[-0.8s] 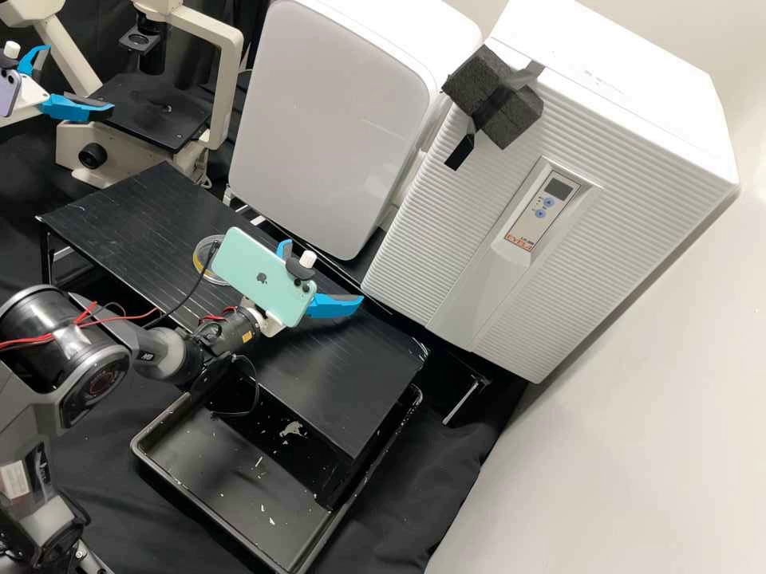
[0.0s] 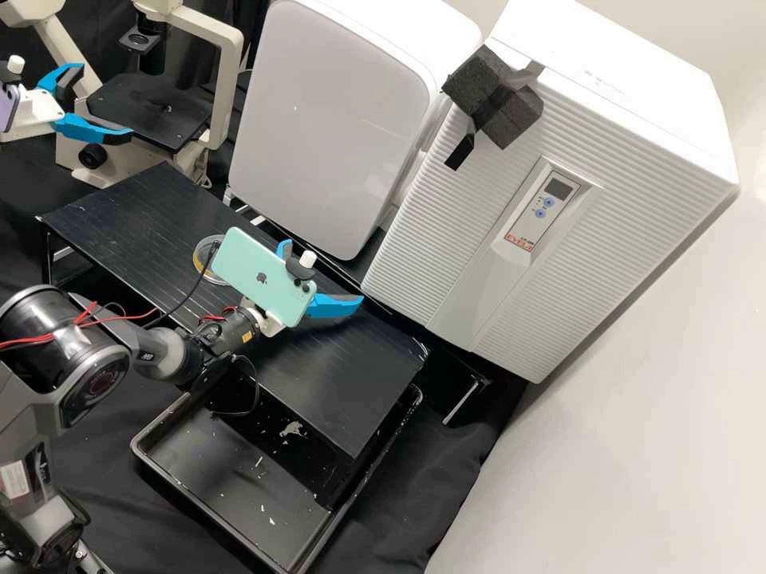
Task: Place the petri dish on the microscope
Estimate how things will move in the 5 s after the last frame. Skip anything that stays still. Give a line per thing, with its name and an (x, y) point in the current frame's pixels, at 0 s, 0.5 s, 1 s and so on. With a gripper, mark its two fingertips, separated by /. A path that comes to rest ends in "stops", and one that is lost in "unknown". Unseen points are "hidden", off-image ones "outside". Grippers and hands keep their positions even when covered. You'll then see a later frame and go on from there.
clear petri dish: (220, 260) (220, 260) (220, 260) (220, 260) (220, 260) (220, 260) (220, 260) (220, 260) (216, 255) (213, 250) (189, 200)
left gripper: (133, 132)/(84, 65) (153, 221)/(154, 138) (178, 262)/(193, 191) (200, 288)/(214, 216) (216, 289)/(224, 219) (221, 288)/(228, 223) (223, 287)/(230, 228) (225, 286)/(232, 232) (220, 279)/(228, 228) (214, 273)/(223, 223) (195, 216)/(191, 172)

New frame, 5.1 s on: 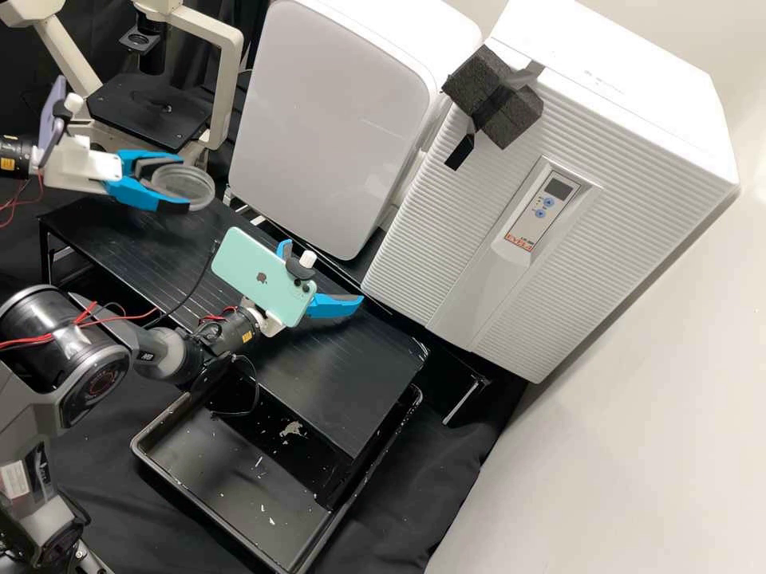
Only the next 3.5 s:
clear petri dish: (183, 188) (142, 104) (141, 100) (141, 97) stops
left gripper: (190, 202)/(183, 159) (162, 112)/(130, 81) (162, 108)/(128, 77) (163, 105)/(127, 73) (169, 107)/(133, 73) (170, 109)/(134, 73) (164, 118)/(116, 72) (124, 134)/(66, 77)

